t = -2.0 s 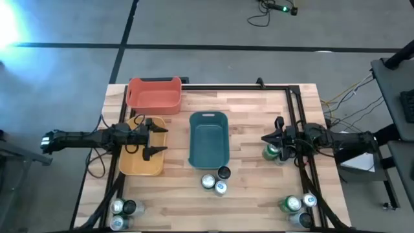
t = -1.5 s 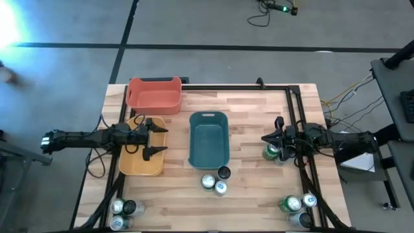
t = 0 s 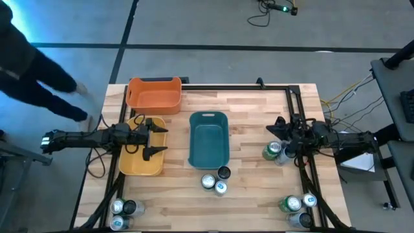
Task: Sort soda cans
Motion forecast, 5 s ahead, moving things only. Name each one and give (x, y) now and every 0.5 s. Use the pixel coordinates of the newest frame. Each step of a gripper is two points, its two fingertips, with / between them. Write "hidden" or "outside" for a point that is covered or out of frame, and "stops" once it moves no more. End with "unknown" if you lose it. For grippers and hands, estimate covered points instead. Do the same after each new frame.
teal plastic bin: (209, 140) (209, 140) (209, 140) (209, 140) (209, 140) (211, 132) (216, 119) (235, 106) (248, 110) stops
left gripper: (168, 131)/(168, 148) (168, 131)/(168, 148) (168, 131)/(168, 148) (168, 131)/(168, 147) (168, 131)/(168, 147) (166, 126)/(167, 141) (161, 118)/(165, 132) (158, 113)/(164, 126) (158, 118)/(165, 129) (156, 125)/(165, 133) (155, 134)/(166, 137)
right gripper: (266, 127)/(267, 128) (244, 123)/(247, 120) (226, 122)/(231, 116) (222, 133)/(230, 130) (225, 136)/(230, 135) (229, 129)/(232, 128) (232, 114)/(235, 113) (251, 101)/(255, 101) (265, 106)/(268, 105) (266, 107)/(272, 106) (262, 95)/(272, 94)

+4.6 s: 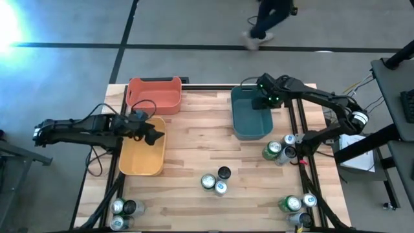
yellow plastic bin: (143, 146) (143, 146) (147, 146) (166, 145) (185, 133) (202, 115) (205, 109) stops
left gripper: (155, 126)/(164, 134) (156, 135)/(165, 138) (164, 140)/(167, 141) (183, 138)/(186, 140) (203, 127)/(207, 128) (220, 111)/(224, 113) (222, 107)/(226, 108) (216, 104)/(224, 106) (193, 99)/(202, 100) (175, 96)/(184, 97) (175, 103)/(180, 104)
right gripper: (266, 107)/(272, 106) (262, 95)/(272, 94) (261, 97)/(272, 95) (264, 97)/(274, 95) (266, 100)/(276, 98) (266, 104)/(276, 101) (265, 106)/(275, 103) (264, 106)/(274, 104) (261, 111)/(270, 109) (257, 115)/(266, 113) (252, 115)/(261, 113)

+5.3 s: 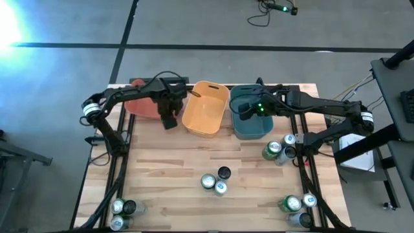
yellow plastic bin: (206, 109) (206, 109) (206, 109) (206, 109) (206, 109) (206, 109) (207, 110) (209, 110) (211, 112) (214, 114) (214, 114)
red plastic bin: (151, 100) (151, 110) (151, 116) (151, 117) (151, 117) (151, 118) (158, 117) (162, 116) (162, 116) (162, 116) (167, 115)
left gripper: (175, 107)/(178, 107) (170, 124)/(173, 124) (162, 140)/(166, 138) (163, 139)/(166, 138) (163, 139)/(166, 137) (164, 138)/(167, 137) (162, 139)/(165, 138) (161, 140)/(163, 139) (160, 140)/(162, 139) (159, 140)/(161, 139) (163, 139)/(166, 138)
right gripper: (248, 115)/(257, 113) (249, 113)/(258, 111) (251, 113)/(260, 111) (249, 115)/(258, 113) (248, 117)/(257, 115) (246, 120)/(255, 118) (222, 126)/(229, 130) (205, 131)/(210, 137) (210, 133)/(214, 138) (215, 136)/(217, 139) (226, 136)/(228, 139)

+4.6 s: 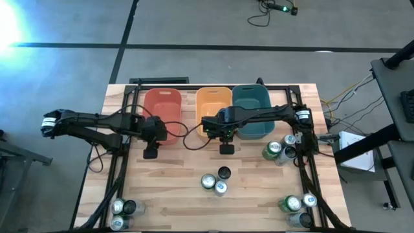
red plastic bin: (162, 116) (168, 115) (173, 114) (176, 113) (175, 114) (173, 116) stops
left gripper: (158, 140)/(161, 139) (165, 139)/(167, 138) (171, 138)/(174, 137) (175, 137)/(177, 135) (174, 137)/(177, 136) (173, 140)/(176, 139) (172, 140)/(175, 138) (172, 140)/(175, 138) (171, 140)/(174, 137) (170, 141)/(174, 135) (167, 139)/(172, 130)
right gripper: (216, 137)/(218, 139) (229, 136)/(231, 138) (242, 135)/(244, 138) (250, 136)/(252, 138) (252, 138)/(254, 141) (254, 139)/(256, 142) (254, 140)/(256, 142) (255, 140)/(257, 142) (254, 138)/(256, 142) (252, 135)/(255, 141) (251, 133)/(254, 141)

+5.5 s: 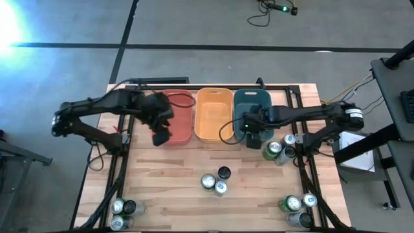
left gripper: (159, 132)/(167, 123) (158, 136)/(162, 127) (157, 140)/(157, 130) (156, 142)/(154, 133) (151, 144)/(149, 134) (136, 153)/(140, 144) (121, 180)/(134, 170) (120, 200)/(136, 190) (121, 209)/(135, 199) (122, 212)/(135, 200) (125, 214)/(135, 199)
right gripper: (249, 131)/(252, 139) (254, 125)/(260, 130) (258, 118)/(267, 122) (261, 115)/(271, 117) (260, 113)/(270, 116) (245, 121)/(253, 130) (236, 139)/(239, 154) (236, 151)/(234, 170) (239, 161)/(237, 182) (241, 163)/(238, 184) (238, 165)/(234, 185)

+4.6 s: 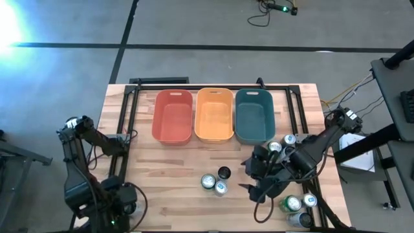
silver can with black top: (134, 208) (134, 208) (134, 208) (134, 208) (135, 207) (136, 206) hidden hidden (168, 102) (171, 107) (170, 106)
left gripper: (122, 212)/(135, 200) (126, 214)/(135, 199) (129, 216)/(136, 199) (132, 215)/(136, 201) (134, 214)/(137, 199) (138, 190)/(144, 178) (148, 132)/(158, 125) (157, 96)/(170, 92) (162, 102)/(175, 99) (164, 107)/(178, 104) (164, 106)/(178, 103)
right gripper: (241, 164)/(238, 184) (237, 165)/(233, 186) (236, 166)/(232, 187) (237, 168)/(233, 188) (237, 168)/(233, 188) (237, 169)/(233, 189) (238, 171)/(233, 190) (238, 166)/(232, 185) (236, 155)/(232, 174) (237, 144)/(234, 165) (240, 138)/(238, 159)

